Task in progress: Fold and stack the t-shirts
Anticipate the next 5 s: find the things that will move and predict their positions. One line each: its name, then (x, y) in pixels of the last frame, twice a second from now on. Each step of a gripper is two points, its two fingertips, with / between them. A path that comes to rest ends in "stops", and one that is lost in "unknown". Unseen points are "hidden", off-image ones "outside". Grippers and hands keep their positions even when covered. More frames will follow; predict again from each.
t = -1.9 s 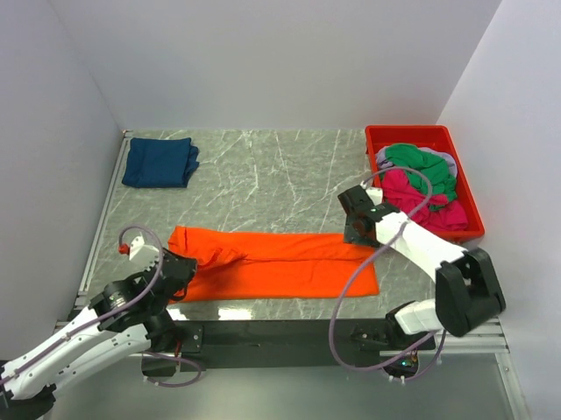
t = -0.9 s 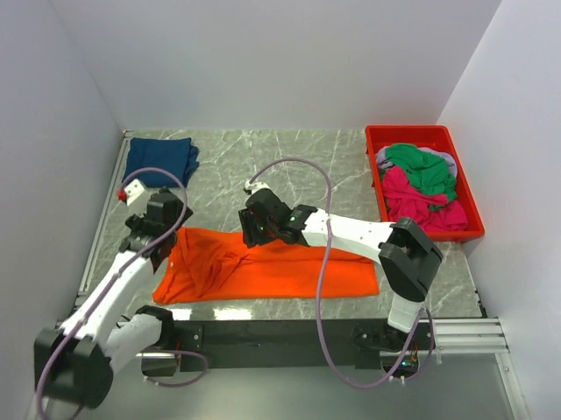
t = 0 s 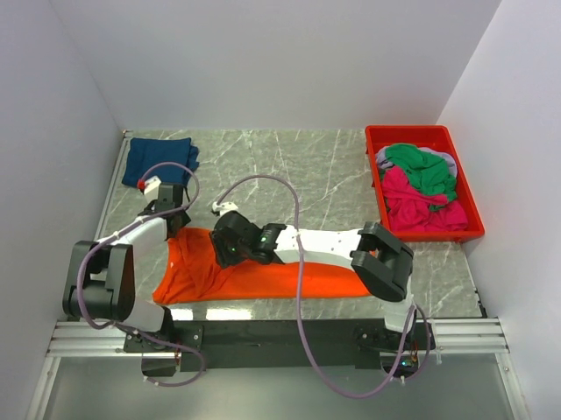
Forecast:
robot's right gripper: (217, 261)/(228, 256) (220, 267)/(229, 262) (230, 264)/(230, 264) (238, 268)/(238, 268) (253, 277)/(263, 273) (308, 245)/(321, 245) (338, 235)/(352, 237) (349, 237)/(364, 242) (357, 236)/(373, 241) (359, 237)/(371, 241) (365, 238)/(365, 238)

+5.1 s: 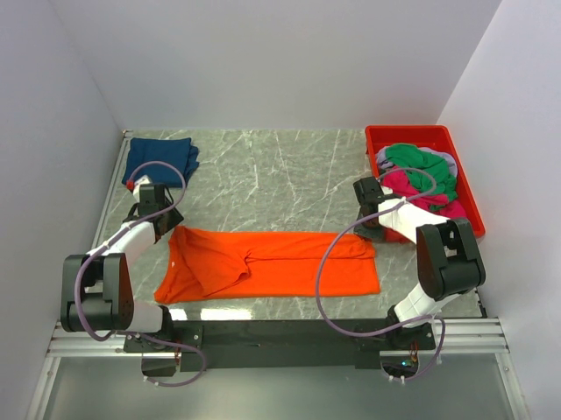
orange t-shirt: (268, 263) (268, 263) (270, 263) (271, 260) (272, 259) (272, 258) (275, 255) (275, 250) (275, 249) (276, 247) (282, 243)
robot's left gripper: (170, 223)/(178, 217) (179, 226)/(182, 224) (173, 225)/(173, 225) (162, 228)/(162, 228) (158, 225)/(175, 211) (197, 239)/(216, 226) (211, 224)/(230, 212) (214, 212)/(234, 202) (202, 205)/(226, 194) (208, 220)/(231, 209) (227, 197)/(249, 188)
robot's right gripper: (365, 238)/(365, 238) (365, 238)/(365, 238) (368, 238)/(368, 238) (369, 238)/(369, 238) (371, 238)/(371, 238) (371, 239)/(371, 239) (374, 243)/(374, 243) (369, 235)/(382, 238) (345, 223)/(357, 226) (328, 248)/(339, 248) (319, 260)/(331, 260)

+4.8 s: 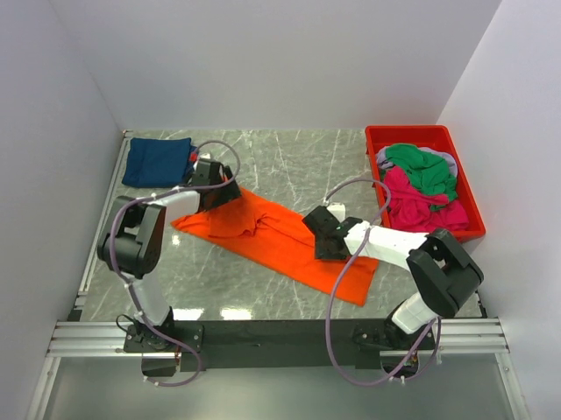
orange t-shirt: (278, 243) (290, 243) (294, 243) (295, 243) (293, 238) (286, 227) (282, 218) stops
robot's left gripper: (218, 205)/(240, 195) (248, 183)/(271, 177) (264, 174)/(288, 171) (241, 194)/(267, 190) (245, 188)/(270, 184) (253, 171)/(277, 167) (258, 162)/(281, 158) (247, 149)/(273, 144) (235, 229)/(262, 223) (233, 268)/(260, 262) (231, 284)/(257, 278)
robot's right gripper: (322, 256)/(333, 256) (309, 275)/(320, 275) (297, 270)/(310, 268) (320, 271)/(333, 270) (319, 281)/(331, 280) (299, 277)/(312, 276) (289, 269)/(301, 268) (294, 257)/(307, 255) (304, 276)/(317, 274) (304, 288)/(318, 287) (305, 293)/(318, 292)

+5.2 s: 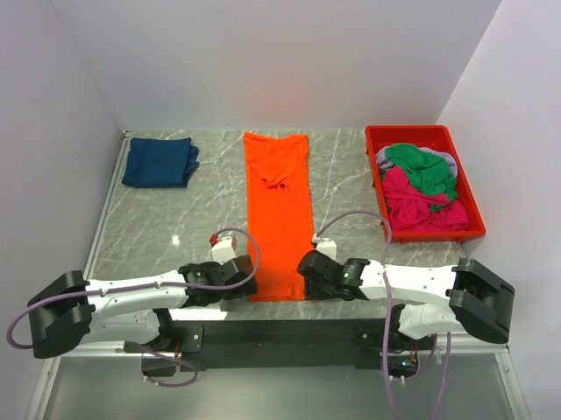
orange t-shirt: (280, 217) (280, 217) (280, 217) (280, 218) (280, 222) (279, 228) (278, 214) (277, 204) (277, 200) stops
robot's left gripper: (232, 289)/(256, 284) (238, 296)/(258, 293) (249, 296)/(253, 296) (255, 296)/(255, 296) (256, 308)/(256, 308) (263, 302)/(263, 302) (258, 263)/(258, 263) (250, 228)/(250, 228) (251, 212)/(251, 212) (239, 210)/(258, 205) (275, 219)/(300, 219)
robot's right gripper: (306, 293)/(318, 292) (306, 292)/(318, 291) (306, 292)/(317, 291) (312, 292)/(314, 292) (315, 301)/(315, 301) (314, 296)/(314, 296) (312, 259)/(312, 259) (306, 224)/(306, 224) (305, 208)/(305, 208) (303, 202)/(307, 202) (303, 201)/(313, 200)

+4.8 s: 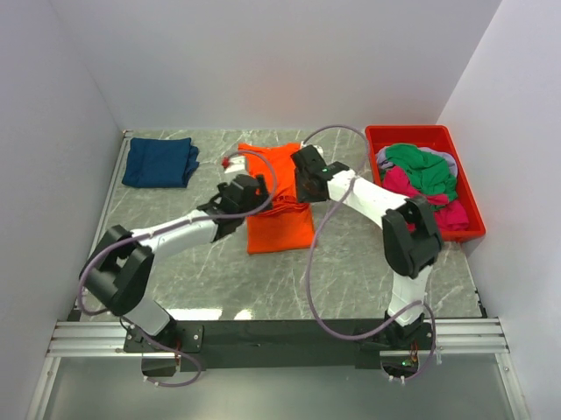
orange t-shirt: (277, 199) (277, 199) (277, 199) (276, 205) (276, 214) stops
robot's left gripper: (245, 203)/(269, 198) (286, 232)/(311, 233) (286, 240)/(311, 242) (282, 250)/(306, 251) (283, 264)/(310, 268) (266, 233)/(295, 233) (261, 232)/(288, 233) (259, 228)/(285, 227) (250, 213)/(276, 209) (235, 246)/(260, 242) (228, 267)/(253, 263)
robot's right gripper: (303, 200)/(313, 199) (300, 207)/(310, 207) (296, 219)/(304, 218) (295, 198)/(303, 197) (305, 199)/(314, 199) (308, 222)/(318, 221) (294, 249)/(304, 247) (289, 257)/(299, 255) (292, 262)/(301, 259) (292, 261)/(313, 257) (296, 269)/(315, 267)

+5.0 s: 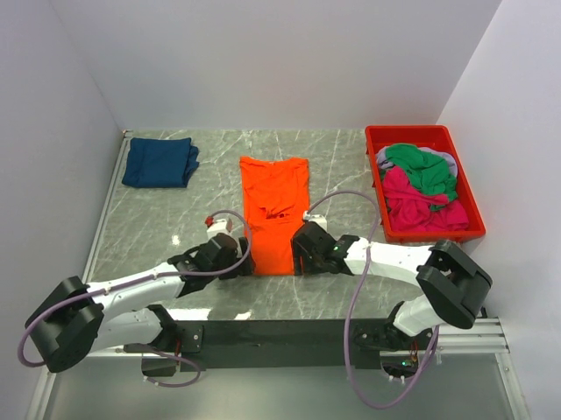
orange t-shirt: (276, 216) (276, 216) (275, 219) (275, 221) (279, 234) (286, 253) (293, 268) (293, 256) (294, 247) (295, 245) (296, 241)
robot's left gripper: (228, 268)/(254, 264) (234, 272)/(254, 270) (241, 270)/(249, 269) (246, 270)/(247, 270) (254, 296)/(254, 296) (258, 330)/(258, 330) (263, 307)/(263, 307) (264, 259)/(264, 259) (264, 238)/(264, 238) (263, 232)/(263, 232) (241, 212)/(266, 209)
robot's right gripper: (296, 269)/(314, 267) (296, 267)/(305, 267) (297, 267)/(303, 266) (300, 267)/(300, 267) (310, 294)/(310, 294) (320, 330)/(320, 330) (326, 313)/(326, 313) (327, 262)/(327, 262) (325, 240)/(325, 240) (321, 235)/(321, 235) (319, 213)/(333, 212)

